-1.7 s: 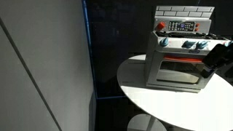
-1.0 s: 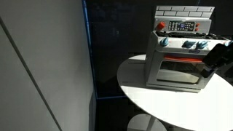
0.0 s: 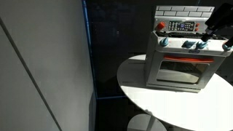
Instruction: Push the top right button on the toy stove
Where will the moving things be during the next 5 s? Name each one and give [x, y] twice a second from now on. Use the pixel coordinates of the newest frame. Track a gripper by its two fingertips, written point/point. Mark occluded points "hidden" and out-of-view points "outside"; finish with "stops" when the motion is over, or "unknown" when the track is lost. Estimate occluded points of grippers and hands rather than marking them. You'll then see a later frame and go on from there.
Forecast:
black robot gripper: [204, 40]/[226, 46] [212, 31]/[230, 38] [220, 21]/[232, 30] [226, 19]/[232, 26] [226, 19]/[232, 25] [228, 16]/[232, 22] [227, 15]/[232, 20] [220, 17]/[232, 21] [213, 19]/[231, 22] [208, 21]/[229, 23] [207, 22]/[228, 24]

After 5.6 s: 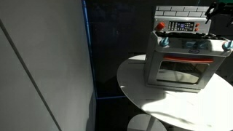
black robot gripper: [206, 24]/[226, 25] [203, 24]/[223, 26] [199, 24]/[219, 27] [197, 26]/[217, 28] [196, 26]/[215, 28] [195, 26]/[215, 28] [198, 25]/[218, 27] [204, 22]/[226, 23] [209, 14]/[231, 15] outside outside

